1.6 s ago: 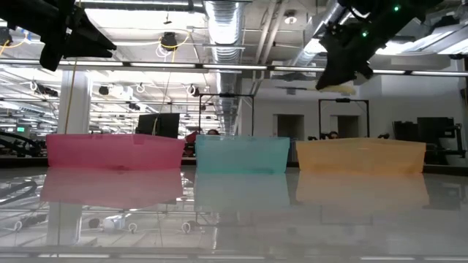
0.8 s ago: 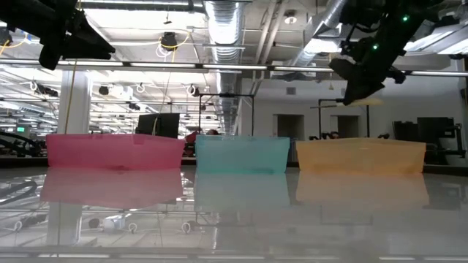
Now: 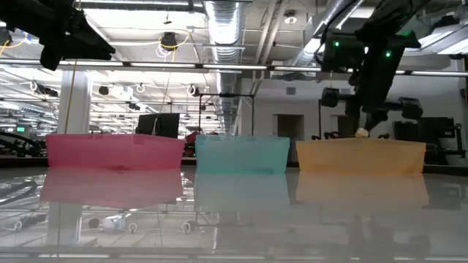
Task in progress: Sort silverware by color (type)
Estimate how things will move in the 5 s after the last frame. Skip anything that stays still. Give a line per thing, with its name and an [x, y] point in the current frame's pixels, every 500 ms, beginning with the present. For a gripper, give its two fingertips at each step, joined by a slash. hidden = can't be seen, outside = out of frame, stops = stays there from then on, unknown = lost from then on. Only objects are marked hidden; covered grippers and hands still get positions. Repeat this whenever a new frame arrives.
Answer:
cream-handled utensil: [361, 134] [361, 149] [360, 163] [359, 167] stops
robot's left gripper: [111, 57]/[114, 53] [111, 58]/[113, 53] [111, 58]/[113, 53] [111, 59]/[113, 54] [112, 60]/[114, 54] [110, 40]/[111, 34] [110, 40]/[111, 33] [121, 47]/[122, 41] [124, 58]/[125, 51] [135, 68]/[135, 62] [136, 73]/[136, 67]
robot's right gripper: [356, 133]/[361, 134] [368, 146]/[374, 147] [364, 146]/[376, 147] [358, 141]/[376, 143] [317, 108]/[330, 110] [295, 64]/[304, 69] [302, 12]/[306, 19] outside/[314, 0] outside outside outside/[374, 7]

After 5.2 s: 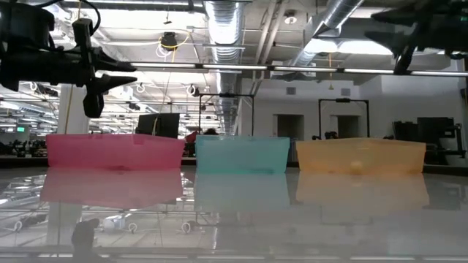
robot's left gripper: [136, 78]/[136, 71] [136, 85]/[136, 79] [131, 103]/[133, 98] [125, 113]/[128, 109] [125, 112]/[128, 109] [130, 97]/[132, 92] [127, 76]/[127, 72] [129, 82]/[129, 77] stops
robot's right gripper: [369, 16]/[364, 32] [361, 43]/[358, 58] [359, 49]/[357, 63] [360, 57]/[356, 70] [361, 61]/[357, 72] [359, 49]/[358, 63] [386, 5]/[373, 20] [399, 8]/[381, 23] [397, 33]/[379, 44] [395, 47]/[377, 55] [395, 51]/[377, 60]

